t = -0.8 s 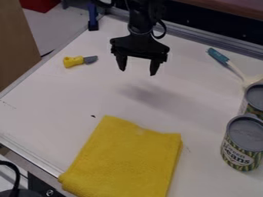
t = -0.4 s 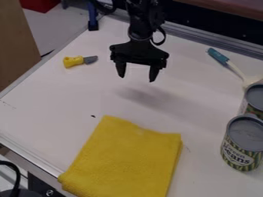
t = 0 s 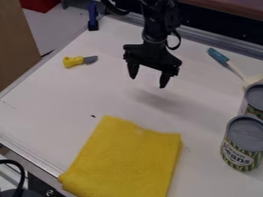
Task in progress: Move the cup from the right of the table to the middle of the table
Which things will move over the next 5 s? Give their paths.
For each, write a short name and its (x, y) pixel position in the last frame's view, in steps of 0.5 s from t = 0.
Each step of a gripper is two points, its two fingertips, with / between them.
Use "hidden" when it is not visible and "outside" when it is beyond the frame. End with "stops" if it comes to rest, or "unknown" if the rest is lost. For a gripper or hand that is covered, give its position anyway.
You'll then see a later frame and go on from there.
green beans can: (243, 143) (243, 143) (243, 143) (243, 143) (243, 143) (243, 143) (243, 143) (233, 135) (215, 121) (197, 108) (180, 89)
black robot gripper: (133, 79)/(162, 88) (141, 98)/(170, 110) (154, 117)/(187, 132) (167, 137)/(202, 152) (194, 163)/(235, 173) (222, 175)/(257, 177) (240, 176)/(261, 171) (231, 165)/(253, 159) (209, 148)/(237, 143) (188, 131)/(220, 127) (171, 110)/(202, 106)

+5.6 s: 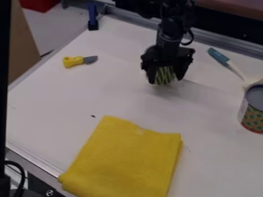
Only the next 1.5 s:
black robot gripper: (152, 83)/(180, 80) (151, 80)/(178, 77) (141, 88)/(169, 85) (145, 100)/(175, 99)

